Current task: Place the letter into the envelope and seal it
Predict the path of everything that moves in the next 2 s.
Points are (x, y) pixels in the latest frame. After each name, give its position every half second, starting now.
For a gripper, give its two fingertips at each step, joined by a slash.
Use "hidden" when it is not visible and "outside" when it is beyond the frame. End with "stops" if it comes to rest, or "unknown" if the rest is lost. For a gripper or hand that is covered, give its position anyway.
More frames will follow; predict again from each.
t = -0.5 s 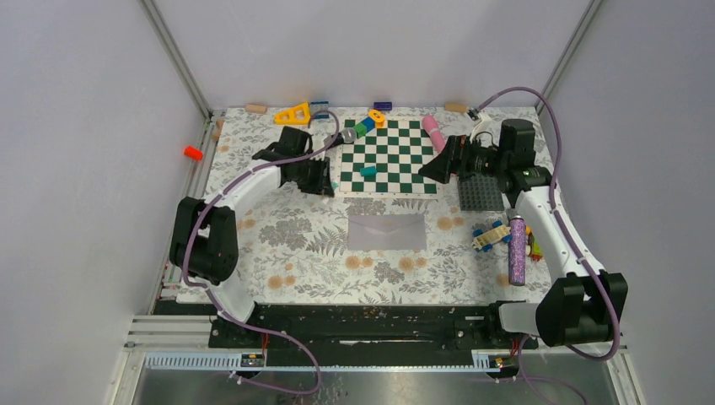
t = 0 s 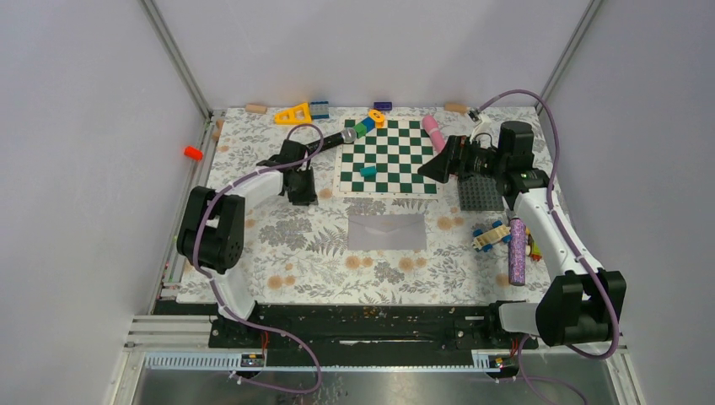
robot's left gripper: (312, 204)/(316, 203) (313, 204)/(319, 203) (312, 203)/(323, 200) (302, 202)/(330, 196) (266, 151)/(299, 152)
robot's right gripper: (418, 170)/(435, 166) (418, 168)/(434, 165) (418, 168)/(434, 165) (419, 169)/(435, 165) (447, 166)/(476, 158)

